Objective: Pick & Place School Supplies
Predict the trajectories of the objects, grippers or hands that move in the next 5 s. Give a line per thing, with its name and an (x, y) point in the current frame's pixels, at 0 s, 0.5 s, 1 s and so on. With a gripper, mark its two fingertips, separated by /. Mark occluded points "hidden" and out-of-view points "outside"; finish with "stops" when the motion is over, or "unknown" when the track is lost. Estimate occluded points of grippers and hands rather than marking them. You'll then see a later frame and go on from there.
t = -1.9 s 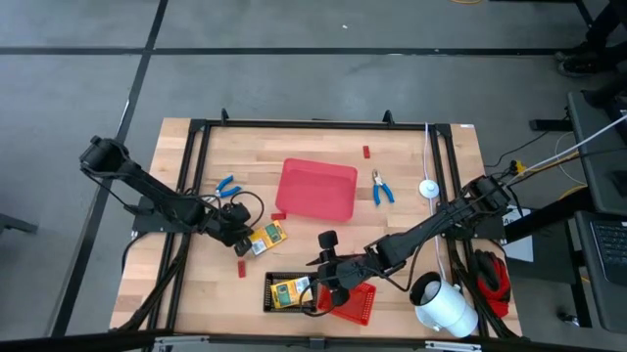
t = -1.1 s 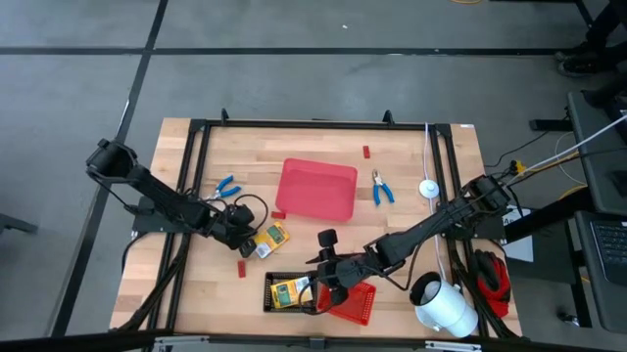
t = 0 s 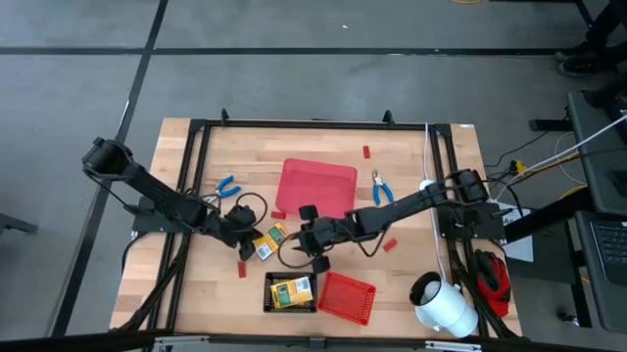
yellow crayon box: (269, 241) (272, 241) (276, 239) (278, 238) (277, 238) (273, 238) (272, 237) (276, 254) (298, 288) (295, 295) (293, 295)
robot's right gripper: (292, 249)/(291, 241) (292, 251)/(290, 243) (294, 251)/(292, 243) (294, 242)/(293, 235) (296, 241)/(294, 234) (286, 237)/(285, 230) (278, 232)/(278, 232) (285, 244)/(285, 244) (307, 281)/(307, 281) (313, 291)/(313, 291) (313, 292)/(313, 292)

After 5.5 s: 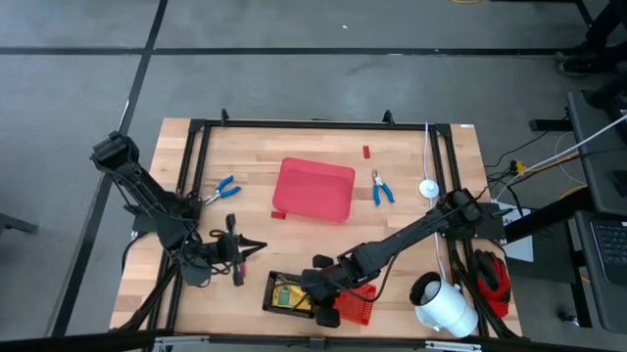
robot's left gripper: (267, 245)/(267, 245) (266, 244)/(266, 245) (251, 245)/(251, 245) (237, 267)/(237, 268) (235, 269)/(234, 270) (245, 268)/(241, 274) (243, 265)/(236, 273) (244, 267)/(238, 274) (251, 264)/(246, 270) (254, 260)/(249, 267) (253, 262)/(250, 267)
robot's right gripper: (310, 304)/(310, 300) (306, 302)/(306, 293) (314, 295)/(314, 286) (319, 300)/(319, 290) (326, 308)/(326, 299) (335, 315)/(336, 305) (341, 318)/(342, 309) (342, 316)/(343, 307) (343, 317)/(344, 307) (348, 318)/(349, 308) (353, 323)/(354, 313)

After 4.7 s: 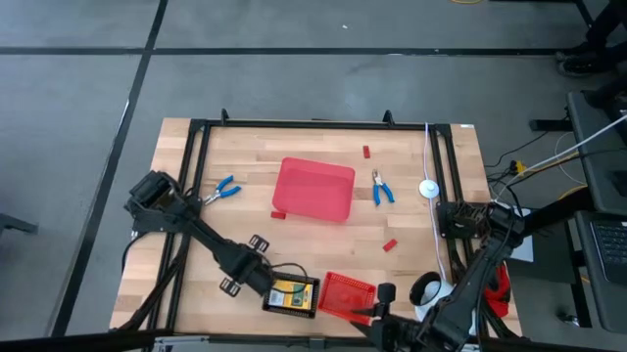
small red block: hidden hidden hidden (306, 260) (321, 270) (341, 285) (350, 291) stops
robot's left gripper: (253, 261)/(249, 267) (253, 262)/(250, 267) (260, 254)/(258, 259) (291, 251)/(290, 256) (330, 272)/(327, 277) (346, 282)/(343, 287) (348, 287)/(343, 300) (310, 229)/(310, 241) (286, 220)/(285, 229) (275, 217)/(274, 224) (278, 210)/(278, 217)
robot's right gripper: (350, 321)/(351, 311) (354, 323)/(355, 313) (354, 322)/(355, 312) (358, 316)/(359, 307) (365, 320)/(367, 310) (367, 320)/(369, 311) (368, 321)/(370, 311) (369, 322)/(371, 312) (374, 326)/(375, 316) stops

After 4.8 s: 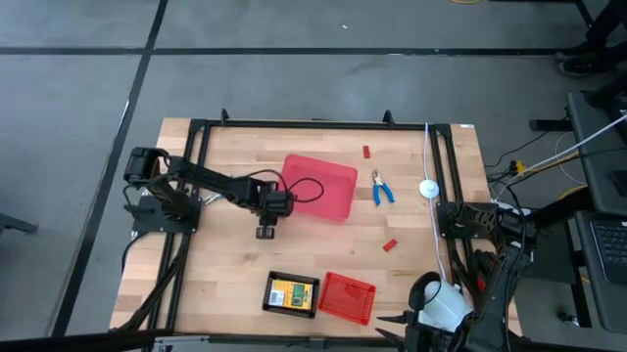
small red block: hidden (278, 215) (278, 215) (281, 217) (285, 223) (289, 231) hidden (338, 289) (346, 294) stops
robot's left gripper: (277, 211)/(276, 218) (278, 209)/(278, 216) (278, 212)/(277, 218) (281, 217)/(280, 223) (281, 224)/(281, 224) (306, 262)/(306, 263) (330, 284)/(330, 285) (345, 295)/(343, 299) (347, 257)/(343, 269) (318, 213)/(315, 221) (317, 209)/(314, 215)

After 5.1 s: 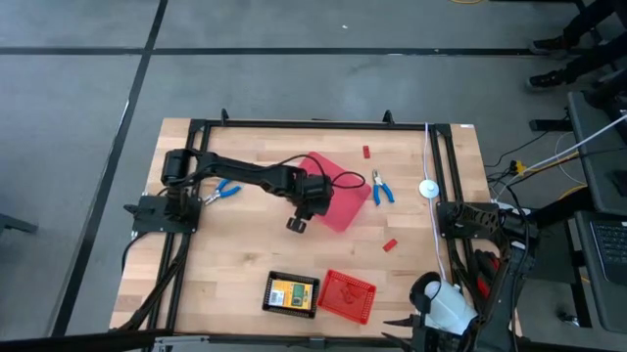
robot's left gripper: (316, 209)/(314, 215) (316, 211)/(316, 211) (320, 221)/(320, 221) (319, 222)/(319, 222) (321, 220)/(320, 227) (334, 207)/(333, 216) (335, 192)/(335, 200) (321, 207)/(320, 214) (304, 217)/(304, 223) (282, 229)/(282, 235) (268, 237)/(268, 244)
robot's right gripper: (382, 332)/(384, 322) (383, 333)/(385, 323) (384, 334)/(385, 324) (384, 334)/(385, 324) (384, 335)/(386, 325) (385, 336)/(387, 326) (393, 302)/(396, 294) (390, 288)/(394, 279) (381, 255)/(383, 246) (400, 239)/(403, 231) (381, 259)/(385, 254)

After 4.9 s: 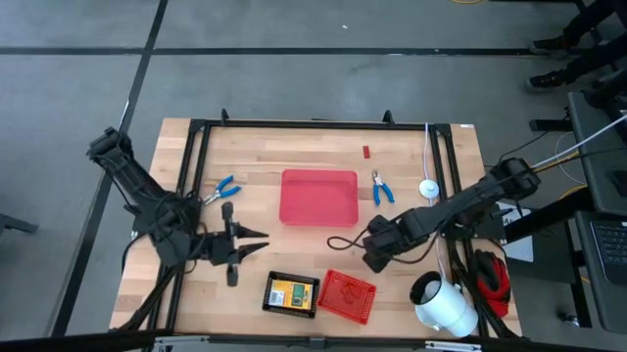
robot's left gripper: (270, 235)/(270, 242) (266, 240)/(267, 246) (268, 237)/(269, 243) (271, 232)/(272, 238) (280, 226)/(281, 232) stops
robot's right gripper: (381, 253)/(386, 248) (390, 257)/(391, 249) (396, 252)/(394, 245) (396, 251)/(394, 245) (389, 250)/(387, 243) stops

